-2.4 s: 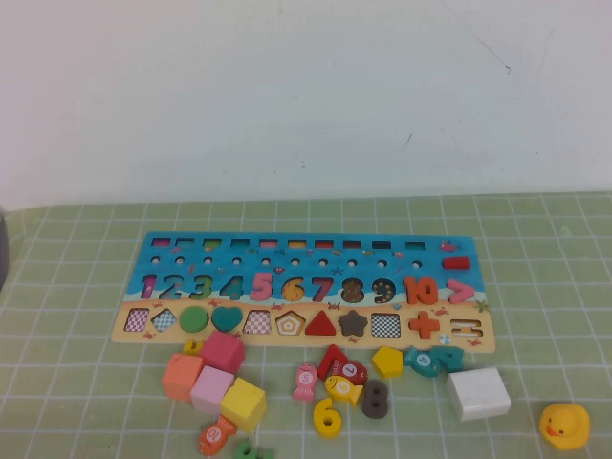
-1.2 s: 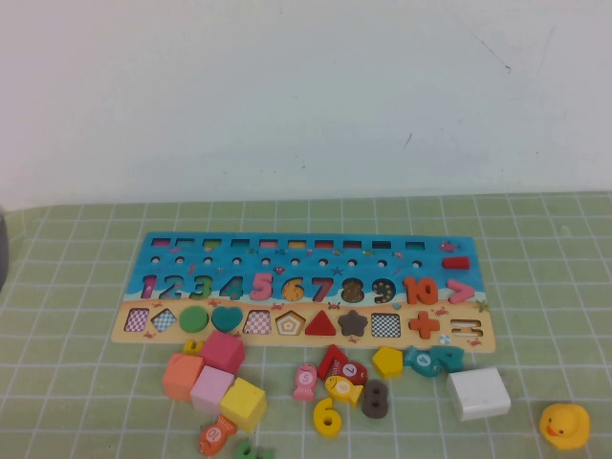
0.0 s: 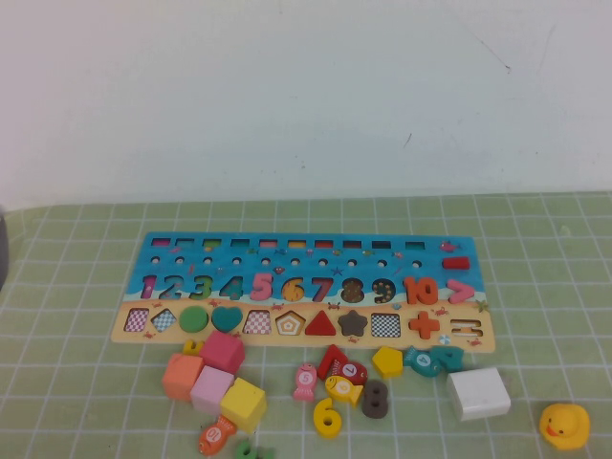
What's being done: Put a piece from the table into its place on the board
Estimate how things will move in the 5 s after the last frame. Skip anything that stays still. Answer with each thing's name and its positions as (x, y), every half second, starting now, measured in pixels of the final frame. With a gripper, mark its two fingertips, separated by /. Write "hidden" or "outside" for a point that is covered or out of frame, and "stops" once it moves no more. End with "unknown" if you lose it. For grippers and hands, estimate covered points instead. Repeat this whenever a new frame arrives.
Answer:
robot's left gripper: outside outside outside outside (89, 305)/(89, 305) (255, 393)/(255, 393) (313, 407)/(314, 407) (306, 403)/(344, 416) (311, 410)/(350, 421) (300, 426)/(336, 438) (311, 417)/(337, 427)

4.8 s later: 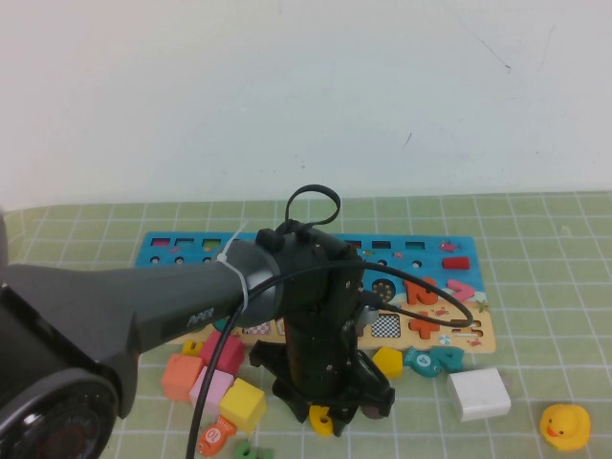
yellow number 6 piece: (322, 417) (319, 404) (266, 298) (274, 274) (289, 286) stops
robot's left gripper: (309, 418)/(338, 428) (308, 404)/(335, 416) (256, 298)/(281, 310) (268, 270)/(287, 283) (283, 273)/(300, 287) (283, 283)/(300, 297) (282, 284)/(300, 299) (278, 279)/(305, 301) (285, 225)/(289, 228) (269, 197)/(269, 197) (183, 284)/(184, 284)

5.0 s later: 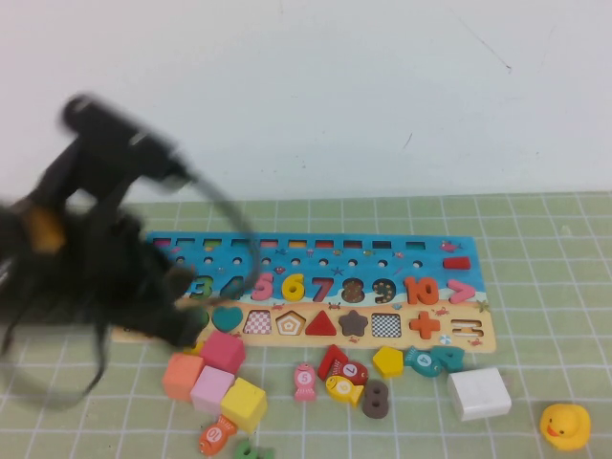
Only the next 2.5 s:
robot's left gripper: (183, 284)/(184, 284) (46, 406)/(46, 406) outside (5, 429)/(5, 429) outside outside

